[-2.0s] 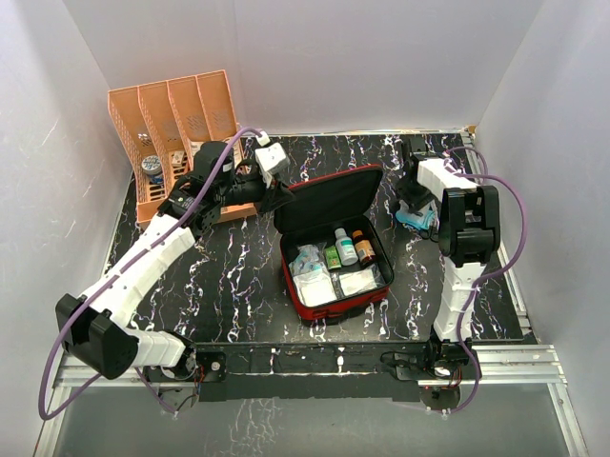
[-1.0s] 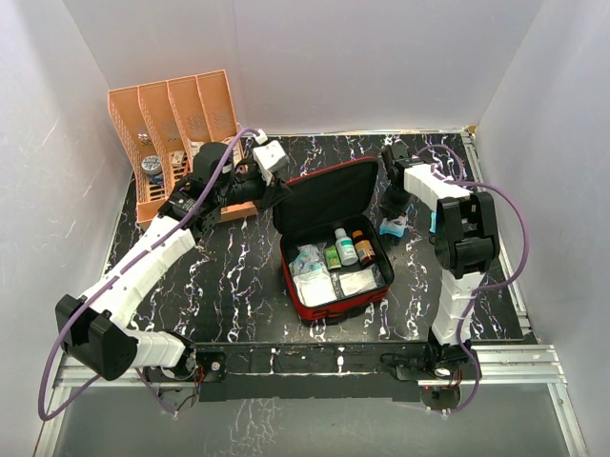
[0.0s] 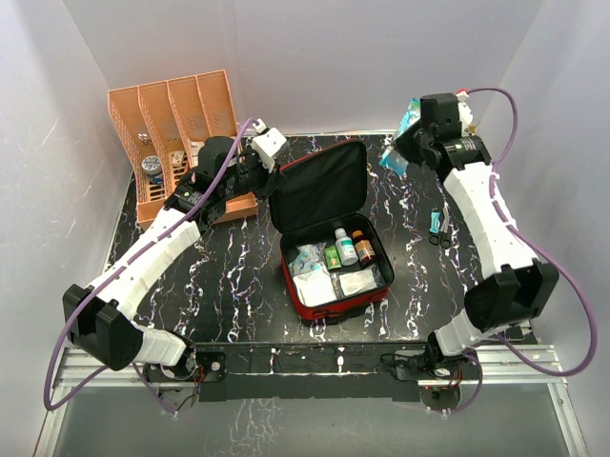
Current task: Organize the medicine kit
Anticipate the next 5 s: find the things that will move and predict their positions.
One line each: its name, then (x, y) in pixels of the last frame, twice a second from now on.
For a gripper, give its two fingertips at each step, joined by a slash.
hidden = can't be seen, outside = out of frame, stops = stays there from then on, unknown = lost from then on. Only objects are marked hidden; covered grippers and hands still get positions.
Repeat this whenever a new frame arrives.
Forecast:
red medicine kit case: (330, 234) (330, 234) (329, 234) (327, 234) (326, 233) (326, 232) (319, 231) (314, 230) stops
large light blue packet: (402, 137) (385, 145) (375, 130) (343, 142) (324, 152) (315, 165) (309, 168) stops
robot's left gripper: (282, 173)/(283, 174) (282, 173)/(283, 174) (282, 172)/(282, 173) (279, 170)/(280, 171) (279, 170)/(280, 171) (279, 169)/(280, 170) (275, 181)/(275, 182) stops
robot's right gripper: (395, 144)/(395, 144) (378, 147)/(378, 147) (366, 135)/(366, 135) (333, 147)/(333, 147) (314, 159)/(314, 159) (303, 176)/(303, 177) (299, 169)/(299, 169) stops

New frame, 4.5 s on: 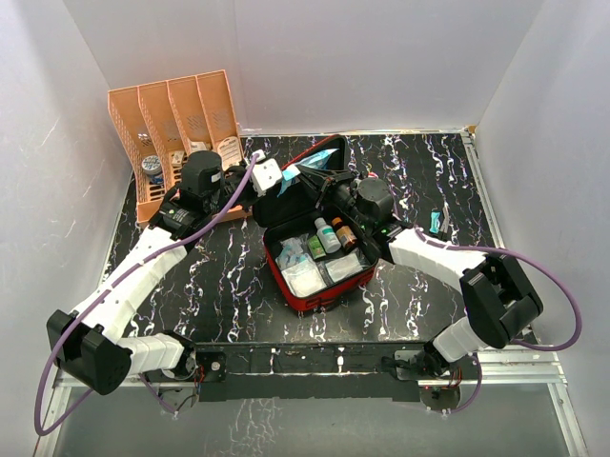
large light blue packet: (307, 167) (306, 165) (303, 162) (304, 162) (305, 164) (307, 171) (305, 172) (304, 172) (303, 174) stops
robot's left gripper: (273, 180)/(274, 182) (274, 182)/(274, 183) (270, 182)/(271, 183) (271, 182)/(272, 183) (274, 185)/(274, 187) (278, 189)/(278, 190) (277, 189)/(278, 191) (278, 190)/(279, 191) (280, 191)/(280, 193) stops
robot's right gripper: (298, 168)/(297, 169) (299, 168)/(298, 169) (292, 158)/(291, 159) (294, 159)/(294, 159) (296, 166)/(296, 166) (298, 175)/(298, 175) (294, 175)/(294, 175) (296, 176)/(296, 176) (298, 178)/(298, 178) (297, 181)/(297, 181) (299, 176)/(300, 178)

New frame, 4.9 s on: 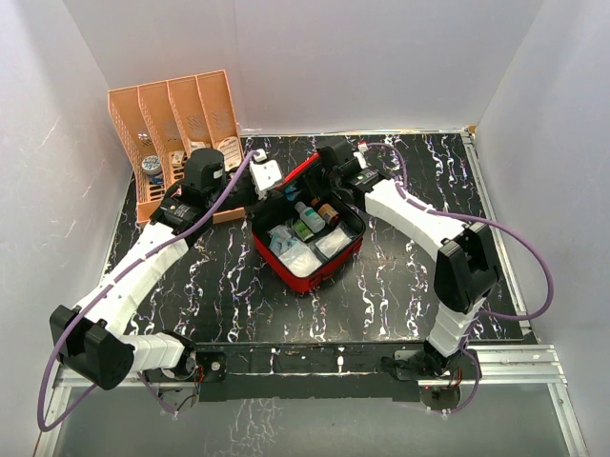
large light blue packet: (302, 179) (313, 169) (309, 171) (309, 171) (309, 175) (312, 177) stops
robot's left gripper: (283, 190)/(283, 192) (284, 182)/(285, 183) (283, 180)/(283, 181) (278, 177)/(279, 179) (277, 178)/(277, 179) (282, 176)/(283, 177) (280, 172)/(280, 173) (279, 174)/(280, 176) stops
robot's right gripper: (297, 178)/(298, 179) (310, 166)/(311, 167) (307, 161)/(326, 186) (313, 156)/(335, 181) (329, 163)/(348, 174) (324, 157)/(329, 160) (366, 168)/(371, 172) (423, 195)/(429, 198) (448, 219)/(456, 223) (445, 226)/(453, 229) (446, 221)/(454, 223)

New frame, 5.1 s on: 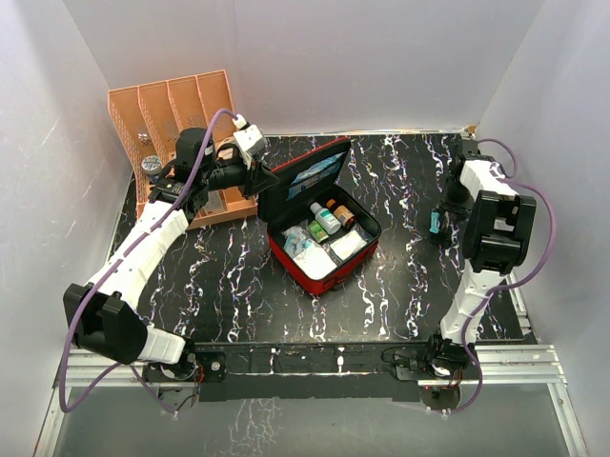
black-handled scissors: (441, 229) (441, 229) (441, 229) (441, 229) (441, 229) (441, 229) (441, 229) (441, 235) (439, 242) (444, 230) (427, 203)
robot's right gripper: (445, 218)/(453, 221) (442, 223)/(450, 225) (440, 226)/(449, 229) (436, 229)/(446, 232) (436, 232)/(445, 234) (436, 234)/(444, 237) (436, 235)/(444, 237) (437, 237)/(443, 239) (436, 246)/(442, 248) (441, 235)/(447, 237) (422, 212)/(428, 214)

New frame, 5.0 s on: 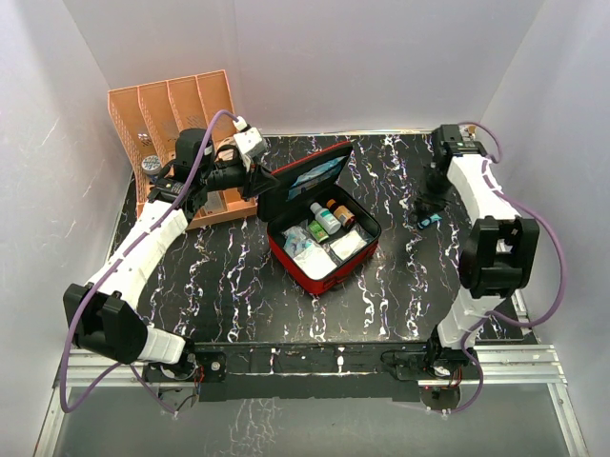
large light blue packet: (315, 175) (315, 175) (315, 175) (314, 175) (314, 174) (311, 172) (308, 171) (307, 171) (306, 175) (305, 179) (304, 182)
black-handled scissors: (426, 202) (373, 163) (338, 130) (312, 125) (311, 128) (307, 128) (304, 132) (301, 132) (300, 144) (299, 160) (300, 171)
robot's left gripper: (278, 179)/(278, 180) (278, 177)/(278, 178) (278, 176)/(278, 177) (278, 174)/(279, 176) (280, 168)/(280, 169) (274, 162)/(275, 163) (272, 159)/(272, 160) (271, 160)/(272, 161) stops
robot's right gripper: (418, 210)/(424, 211) (372, 168)/(378, 169) (330, 137)/(336, 138) (303, 137)/(309, 137) (308, 139)/(314, 139) (306, 139)/(313, 139) (302, 139)/(308, 138) (298, 140)/(304, 139) (292, 151)/(298, 149) (288, 165)/(294, 163) (288, 166)/(301, 161)

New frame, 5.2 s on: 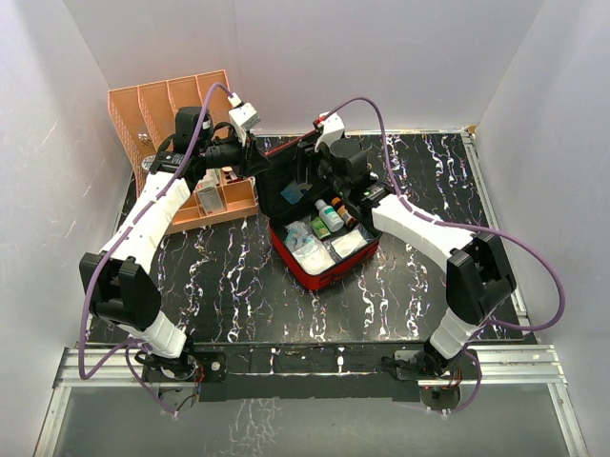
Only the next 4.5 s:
robot's right gripper: (291, 162)/(305, 157) (297, 156)/(303, 154) (288, 153)/(291, 153) (289, 161)/(300, 157) (301, 145)/(311, 142) (370, 141)/(381, 143) (430, 191)/(441, 198) (425, 219)/(435, 227) (429, 217)/(436, 224) (432, 218)/(433, 219)

